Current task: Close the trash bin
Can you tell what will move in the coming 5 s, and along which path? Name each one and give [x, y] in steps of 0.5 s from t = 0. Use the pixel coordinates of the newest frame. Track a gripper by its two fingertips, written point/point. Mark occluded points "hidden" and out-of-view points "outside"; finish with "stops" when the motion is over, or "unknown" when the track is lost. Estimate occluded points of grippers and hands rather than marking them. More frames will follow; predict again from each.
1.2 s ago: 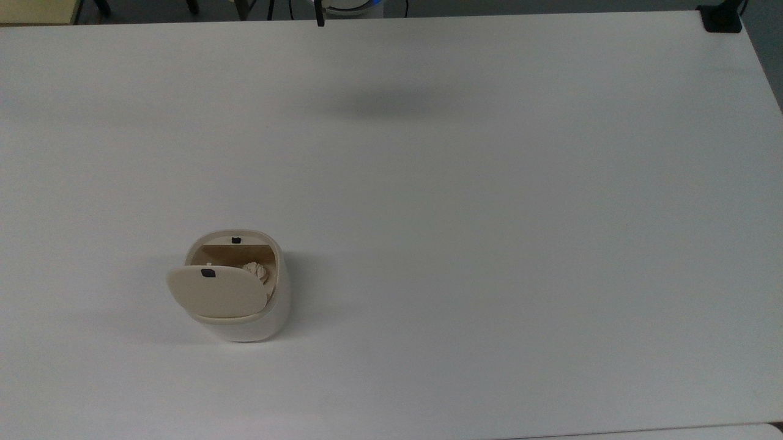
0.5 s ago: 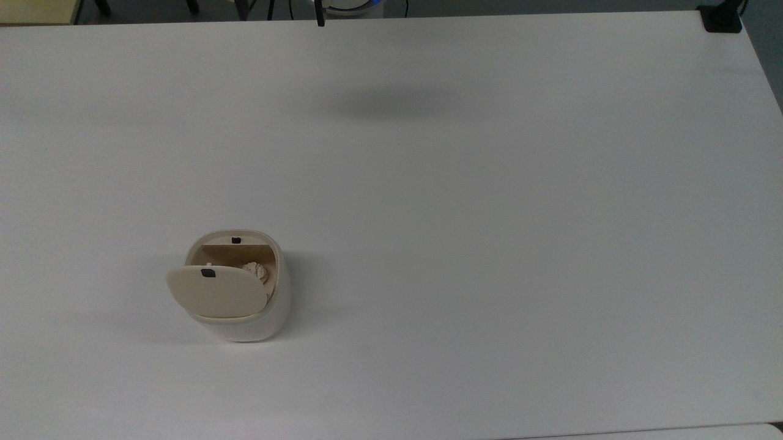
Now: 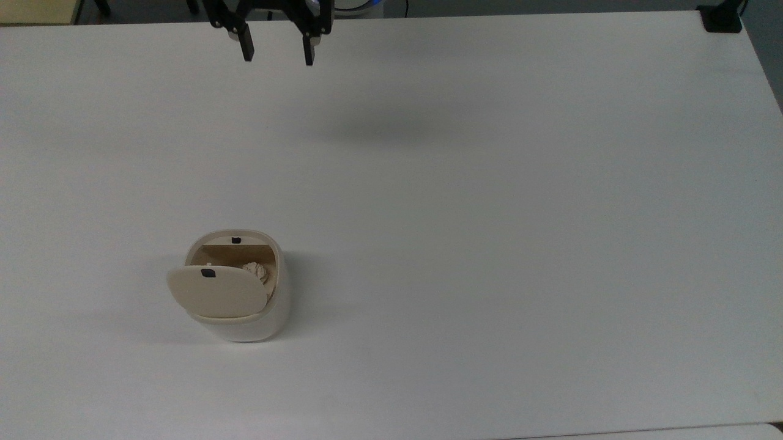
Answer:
beige trash bin lid: [218, 291] [218, 291] [218, 291] [218, 291] [218, 291] [218, 288] [222, 278] [227, 274] stops
gripper: [251, 59]/[308, 62] [267, 160]/[267, 160] [234, 233]/[234, 233] [221, 277]/[222, 277] [209, 286]/[209, 286] [193, 268]/[193, 268] [204, 266]/[205, 266] [216, 255]/[216, 255] [223, 246]/[223, 246] stops

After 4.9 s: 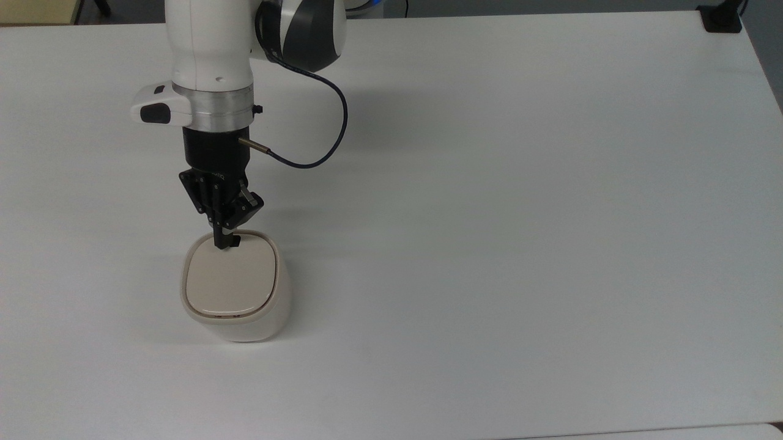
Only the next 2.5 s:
gripper: [225, 248]/[225, 248] [222, 248]/[222, 248] [218, 242]/[218, 243] [214, 178]/[216, 179] [225, 119]/[257, 133] [225, 91]/[276, 112]

